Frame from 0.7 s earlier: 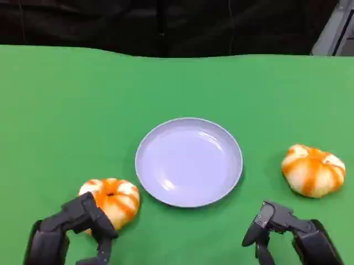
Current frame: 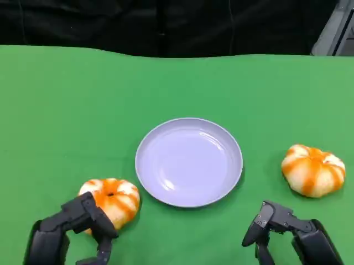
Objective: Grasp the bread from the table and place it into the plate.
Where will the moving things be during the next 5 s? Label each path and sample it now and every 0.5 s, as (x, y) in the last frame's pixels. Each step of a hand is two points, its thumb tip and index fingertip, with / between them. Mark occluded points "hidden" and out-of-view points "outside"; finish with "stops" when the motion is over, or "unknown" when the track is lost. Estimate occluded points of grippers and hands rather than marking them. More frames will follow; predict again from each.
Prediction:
orange striped bread: (108, 206) (108, 206) (108, 206) (108, 206) (109, 206) (111, 204) (105, 198) (113, 181) (130, 175) (148, 172) (165, 170)
left robot hand: (106, 236)/(117, 237) (129, 237)/(130, 199) (131, 243)/(134, 180) (121, 243)/(129, 178) (116, 238)/(127, 183) (117, 228)/(129, 190) (110, 221)/(122, 190) (117, 208)/(130, 176) (134, 200)/(147, 162) (152, 194)/(166, 148) (169, 187)/(185, 134)

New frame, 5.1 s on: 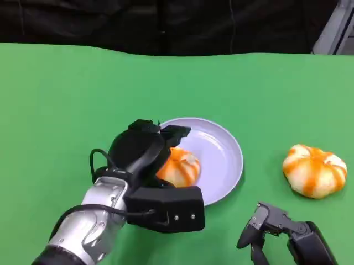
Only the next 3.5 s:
left robot hand: (173, 186)/(189, 131) (165, 197)/(176, 129) (158, 209)/(163, 127) (145, 218)/(148, 147) (133, 209)/(142, 180) (122, 215)/(134, 202) (113, 226)/(125, 222) (107, 232)/(119, 233)

